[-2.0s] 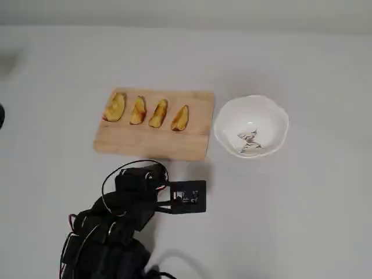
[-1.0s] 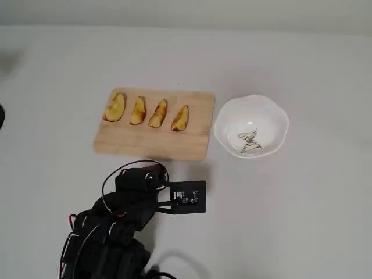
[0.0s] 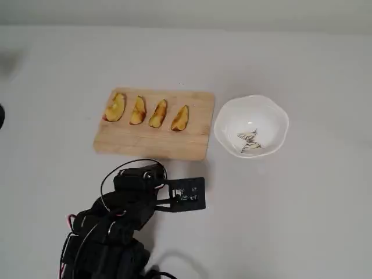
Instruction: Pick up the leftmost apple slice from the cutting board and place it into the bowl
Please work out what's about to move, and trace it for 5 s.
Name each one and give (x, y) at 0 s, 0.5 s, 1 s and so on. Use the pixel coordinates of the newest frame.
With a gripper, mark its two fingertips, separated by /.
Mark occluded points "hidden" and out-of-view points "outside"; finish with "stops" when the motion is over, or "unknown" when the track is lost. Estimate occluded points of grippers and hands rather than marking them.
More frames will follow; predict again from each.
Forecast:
apple slice: (115, 108) (115, 108) (115, 108) (116, 107) (117, 106) (119, 98) (176, 86) (211, 94) (237, 107) (257, 118) (257, 122)
black robot gripper: (158, 171)/(158, 166) (136, 162)/(133, 157) (118, 136)/(112, 128) (116, 117)/(106, 106) (119, 114)/(110, 105) (117, 106)/(111, 97) (170, 93)/(170, 81) (205, 101)/(208, 88) (232, 115)/(236, 102) (252, 123)/(257, 110) (244, 110)/(248, 95)

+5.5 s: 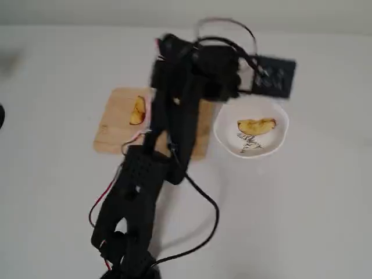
black robot gripper: (235, 96)/(238, 80) (155, 56)/(153, 38) outside (93, 151)/(87, 141) (105, 152)/(101, 143) (126, 168)/(124, 163) (136, 180)/(135, 175) (138, 184)/(138, 179) stops

